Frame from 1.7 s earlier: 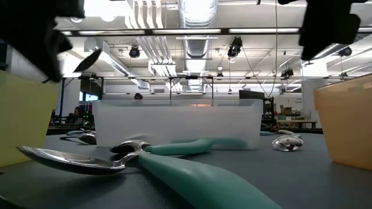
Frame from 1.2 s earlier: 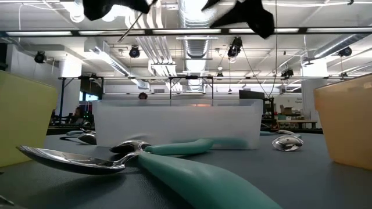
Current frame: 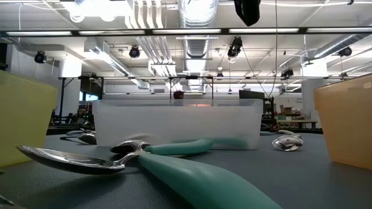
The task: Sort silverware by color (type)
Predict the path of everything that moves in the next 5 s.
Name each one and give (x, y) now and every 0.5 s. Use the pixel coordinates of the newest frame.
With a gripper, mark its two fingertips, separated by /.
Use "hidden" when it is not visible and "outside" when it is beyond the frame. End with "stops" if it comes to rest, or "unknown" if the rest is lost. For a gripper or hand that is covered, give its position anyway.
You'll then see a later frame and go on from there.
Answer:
robot's left gripper: outside outside outside outside (111, 4)/outside (85, 43)/(82, 42) (93, 81)/(85, 78) (82, 85)/(76, 83) (35, 57)/(25, 49) (3, 3)/outside outside
robot's right gripper: outside/(193, 0) outside (197, 3)/(197, 3) outside/(280, 0) outside outside outside outside outside (243, 21)/(233, 39) (185, 64)/(181, 75)

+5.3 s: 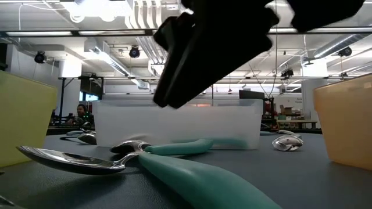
teal-handled spoon: (116, 158) (116, 158) (119, 156) (135, 147) (165, 106) (166, 37) (176, 88) (189, 139) stops
robot's right gripper: (175, 103)/(165, 103) (169, 138)/(161, 134) (187, 156)/(175, 150) (185, 161)/(182, 159) (184, 100)/(182, 101) (166, 41)/(166, 42) (187, 87)/(187, 87) (185, 86)/(190, 89) (188, 66)/(198, 76) (196, 72)/(211, 88) (178, 121)/(200, 135)

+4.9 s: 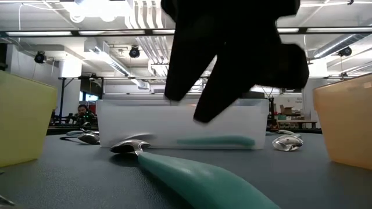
teal-handled spoon: (195, 176) (196, 176) (214, 171) (177, 51) (195, 49) (206, 95) (198, 128) (195, 141) stops
robot's left gripper: outside outside outside outside outside outside (30, 21)/(26, 12) (71, 52)/(69, 49) (81, 111)/(75, 112) (89, 126)/(82, 128) (85, 130)/(79, 131)
robot's right gripper: (183, 101)/(204, 118) (167, 179)/(193, 187) (206, 197)/(212, 198) (161, 61)/(166, 69) (201, 50)/(203, 53) (212, 97)/(213, 97) (238, 91)/(237, 93) (272, 76)/(265, 79) (275, 69)/(274, 70) (267, 68)/(268, 69) (266, 68)/(267, 69)

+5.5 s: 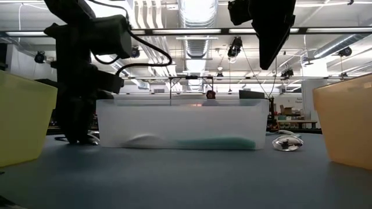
teal-handled spoon: (189, 139) (209, 141) stops
teal-handled spoon: (195, 141) (213, 142) stops
translucent white bin: (183, 124) (206, 124) stops
teal-handled spoon: (191, 141) (211, 142) stops
all-metal spoon: (80, 139) (90, 132) (109, 106) (132, 62) (152, 32) (167, 23) (177, 17) (179, 17) (181, 16) (243, 14) (282, 72)
teal-handled spoon: (288, 143) (321, 140) stops
robot's left gripper: (77, 148)/(71, 150) (88, 138)/(88, 138) (100, 113)/(100, 113) (130, 67)/(130, 67) (169, 20)/(169, 20) (187, 7)/(187, 7) (186, 6)/(186, 6) (186, 0)/(186, 0) (186, 2)/outside (172, 7)/outside (167, 14)/(171, 2)
robot's right gripper: (264, 68)/(265, 69) (263, 67)/(265, 69) (262, 75)/(265, 75) (228, 92)/(233, 96) (173, 41)/(179, 55) (169, 34)/(175, 48) (165, 26)/(171, 41) (164, 25)/(168, 35) (169, 26)/(169, 26) (231, 34)/(231, 34) (348, 1)/(348, 1)

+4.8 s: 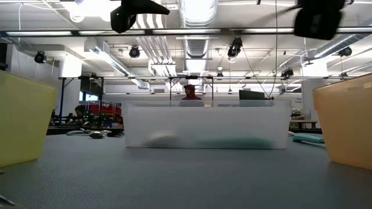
all-metal spoon: (280, 13) (285, 160) (272, 162) (260, 163) (255, 164) (255, 164) (256, 163) (257, 163) (257, 163) (257, 163) (244, 156)
robot's left gripper: (168, 11)/outside (167, 14)/(170, 2) (161, 20)/(164, 7) (141, 22)/(143, 7) (125, 25)/(127, 10) (100, 12)/outside (93, 9)/outside (88, 9)/outside (86, 8)/outside (81, 4)/outside (80, 3)/outside
robot's right gripper: (302, 14)/(302, 14) outside outside (345, 17)/(337, 25) (305, 56)/(278, 63) (275, 120)/(252, 118) (260, 161)/(238, 156) (254, 147)/(238, 145) (255, 148)/(238, 145) (264, 165)/(245, 162) (258, 169)/(254, 168)

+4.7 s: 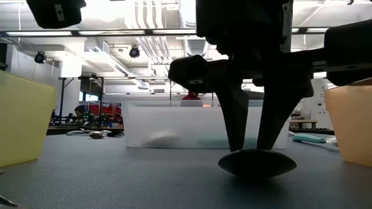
all-metal spoon: (257, 163) (235, 150) (224, 99) (228, 33) hidden hidden hidden hidden hidden hidden hidden
robot's left gripper: (79, 3)/outside (81, 4)/outside (80, 3)/outside (75, 2)/outside (76, 4)/outside (77, 4)/outside (80, 5)/outside (78, 11)/outside (71, 27)/(65, 10) (70, 37)/(65, 25) (65, 41)/(60, 31)
robot's right gripper: (265, 170)/(246, 166) (262, 170)/(261, 170) (237, 101)/(236, 101) (305, 12)/(305, 12) outside outside outside (305, 87)/(313, 87) (309, 122)/(320, 123) (304, 137)/(320, 138) (318, 157)/(328, 156)

